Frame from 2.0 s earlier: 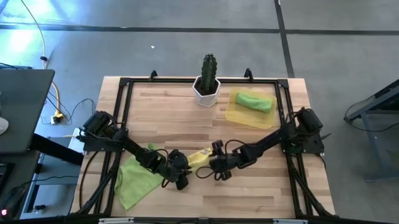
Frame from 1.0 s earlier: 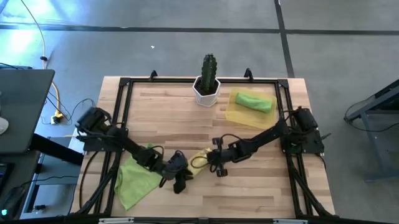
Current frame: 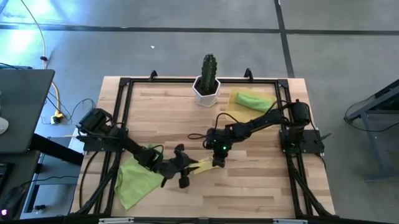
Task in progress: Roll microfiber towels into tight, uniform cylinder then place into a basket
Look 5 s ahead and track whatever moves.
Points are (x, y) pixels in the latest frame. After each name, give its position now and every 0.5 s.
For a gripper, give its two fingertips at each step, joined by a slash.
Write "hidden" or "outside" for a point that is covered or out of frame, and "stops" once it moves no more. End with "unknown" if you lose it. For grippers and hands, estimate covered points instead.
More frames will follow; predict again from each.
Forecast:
yellow microfiber towel: (201, 166) (201, 166) (202, 166) (202, 166) (202, 165) (202, 165) (201, 164) (201, 164) (201, 165) (210, 144) (223, 128)
robot's left gripper: (199, 163)/(199, 167) (196, 166)/(197, 170) (194, 168)/(195, 171) (194, 167)/(195, 171) (194, 167)/(195, 171) (194, 167)/(195, 171) (195, 167)/(196, 170) (195, 167)/(196, 170) (196, 173)/(197, 176) (194, 167)/(195, 171) (193, 155)/(194, 159)
robot's right gripper: (213, 165)/(213, 165) (213, 165)/(213, 165) (212, 163)/(211, 159) (210, 172)/(208, 167) (211, 167)/(210, 162) (211, 170)/(210, 165) (210, 165)/(208, 160) (208, 167)/(205, 158) (207, 162)/(207, 159) (212, 148)/(212, 147) (240, 108)/(240, 108)

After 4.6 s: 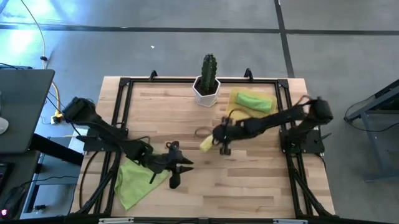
yellow microfiber towel: (213, 138) (226, 126) (239, 113) (242, 114) (242, 116) stops
green microfiber towel: (141, 176) (141, 176) (141, 176) (141, 176) (141, 176) (141, 176) (141, 176) (141, 177) (147, 174) (157, 169) (167, 164)
robot's left gripper: (194, 165)/(194, 169) (193, 154)/(194, 158) (190, 155)/(190, 159) (188, 158)/(189, 162) (189, 157)/(189, 161) (188, 153)/(189, 156) (153, 164)/(155, 166) (144, 169)/(147, 171) (151, 169)/(154, 171) (160, 164)/(163, 167) (173, 154)/(175, 156)
robot's right gripper: (215, 139)/(215, 139) (245, 103)/(245, 103) (247, 107)/(247, 107) (247, 115)/(247, 115) (244, 115)/(248, 112) (244, 115)/(248, 110) (230, 120)/(233, 114) (229, 128)/(231, 122) (229, 129)/(233, 124) (227, 136)/(230, 131) (227, 148)/(229, 142)

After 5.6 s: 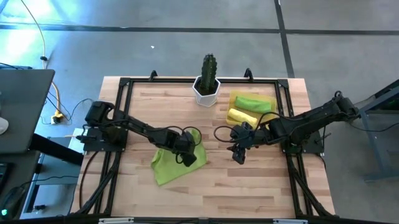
green microfiber towel: (178, 157) (178, 157) (179, 157) (179, 157) (179, 157) (179, 157) (180, 157) (187, 156) (193, 155) (197, 155) (197, 155)
robot's left gripper: (187, 149)/(189, 152) (196, 150)/(198, 153) (194, 152)/(196, 155) (183, 159)/(184, 162) (173, 162)/(174, 165) (181, 165)/(182, 169) (200, 156)/(201, 160) (216, 158)/(216, 162) (188, 179)/(187, 183) (178, 178)/(175, 182) (177, 177)/(176, 178)
robot's right gripper: (227, 148)/(229, 142) (226, 148)/(228, 142) (226, 148)/(228, 142) (223, 146)/(225, 140) (218, 157)/(220, 150) (214, 165)/(214, 158) (227, 161)/(228, 153) (230, 159)/(231, 151) (230, 163)/(227, 156) (228, 160)/(225, 154) (227, 160)/(223, 155)

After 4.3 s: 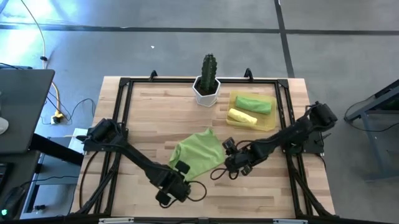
green microfiber towel: (197, 155) (197, 155) (197, 155) (198, 155) (199, 155) (200, 150) (201, 129) (198, 131) (206, 143) (198, 143) (194, 141)
robot's left gripper: (179, 181)/(177, 185) (178, 176)/(175, 179) (178, 176)/(178, 176) (177, 176)/(177, 176) (182, 176)/(182, 176) (181, 159)/(181, 159) (180, 127)/(180, 127) (179, 144)/(179, 144) (181, 142)/(181, 142) (179, 134)/(179, 134) (172, 110)/(172, 110)
robot's right gripper: (229, 160)/(226, 154) (227, 160)/(224, 155) (226, 162)/(221, 158) (224, 159)/(224, 159) (220, 154)/(220, 154) (222, 132)/(222, 132) (225, 107)/(225, 107) (218, 122)/(218, 122) (220, 118)/(220, 118) (218, 115)/(218, 115) (215, 102)/(215, 102)

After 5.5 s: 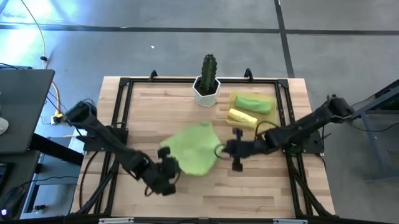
robot's left gripper: (181, 168)/(181, 168) (185, 185)/(185, 185) (172, 164)/(172, 164) (170, 158)/(170, 158) (167, 152)/(167, 152) (166, 153)/(166, 153) (165, 154)/(165, 154) (162, 157)/(165, 159) (160, 155)/(164, 159) (179, 166)/(182, 169) (182, 158)/(184, 163)
robot's right gripper: (221, 149)/(221, 149) (222, 160)/(222, 160) (214, 145)/(214, 145) (211, 136)/(211, 136) (210, 131)/(210, 131) (209, 131)/(209, 131) (206, 136)/(207, 130) (208, 150)/(209, 145) (212, 152)/(213, 148) (212, 136)/(213, 132) (207, 131)/(209, 126)

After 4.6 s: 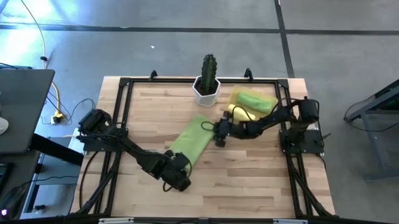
green microfiber towel: (193, 141) (194, 141) (195, 141) (195, 141) (196, 140) (203, 149) (205, 152) stops
robot's left gripper: (184, 168)/(187, 172) (178, 152)/(180, 157) (172, 146)/(174, 150) (182, 161)/(184, 166) (188, 154)/(190, 158) (200, 164)/(202, 168) (211, 171)/(213, 176) (193, 174)/(193, 179) (188, 172)/(186, 176) (189, 172)/(186, 176) (191, 174)/(189, 179)
robot's right gripper: (212, 130)/(213, 125) (206, 137)/(208, 133) (206, 148)/(209, 144) (206, 155)/(208, 150) (207, 159)/(208, 154) (207, 159)/(209, 154) (208, 159)/(209, 154) (208, 158)/(209, 153) (206, 158)/(207, 153) (210, 176)/(209, 171) (216, 180)/(213, 175)

